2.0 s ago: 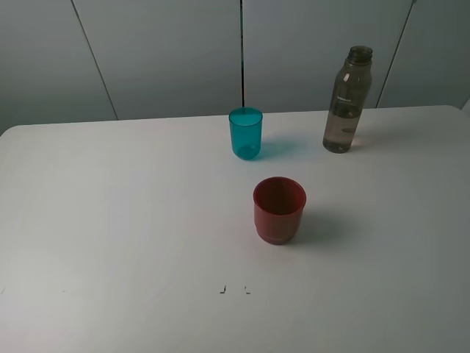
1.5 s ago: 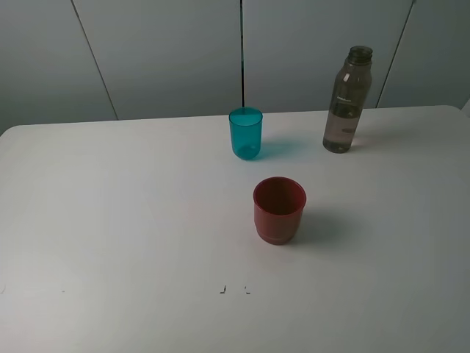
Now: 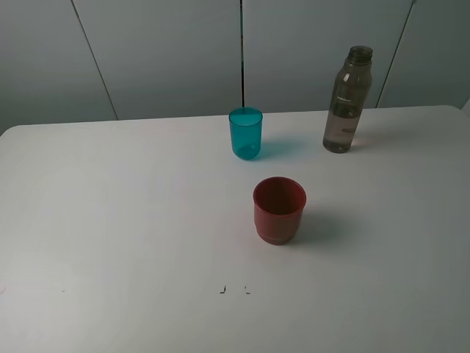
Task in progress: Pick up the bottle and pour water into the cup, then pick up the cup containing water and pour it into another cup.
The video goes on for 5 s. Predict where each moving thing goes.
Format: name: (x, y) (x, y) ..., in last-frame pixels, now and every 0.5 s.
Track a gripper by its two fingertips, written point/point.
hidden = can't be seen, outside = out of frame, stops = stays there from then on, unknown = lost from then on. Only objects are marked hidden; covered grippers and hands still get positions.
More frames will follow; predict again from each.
black robot gripper: outside outside outside outside outside (402, 107)/(463, 100) (368, 124)/(423, 116) (344, 149)/(394, 138) (329, 143)/(376, 132) (325, 133)/(371, 123) (324, 124)/(368, 114)

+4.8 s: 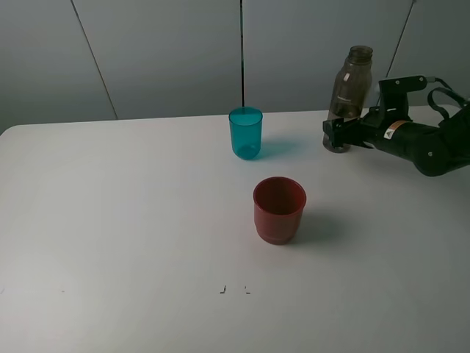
smoky transparent water bottle: (347, 101) (347, 101) (347, 101) (347, 101) (348, 100) (350, 95) (344, 68) (322, 54) (310, 54) (297, 68) (289, 79)
black robot gripper: (324, 126)/(369, 117) (323, 118)/(367, 109) (321, 114)/(365, 106) (320, 113)/(363, 105) (321, 112)/(359, 106) (324, 108)/(355, 104) (317, 85)/(350, 80) (299, 74)/(334, 65) (293, 77)/(322, 61) (286, 89)/(309, 68) (284, 98)/(300, 72)

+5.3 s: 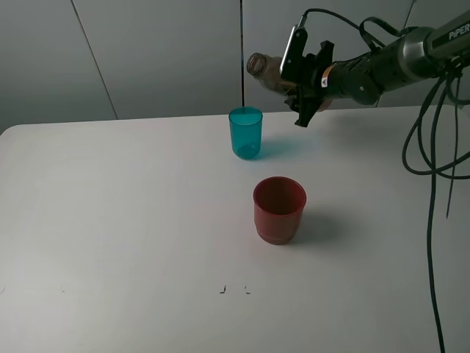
black robot gripper: (286, 101)/(298, 73) (287, 103)/(297, 74) (289, 108)/(292, 78) (291, 106)/(291, 76) (293, 104)/(289, 74) (294, 102)/(287, 71) (294, 99)/(286, 68) stops

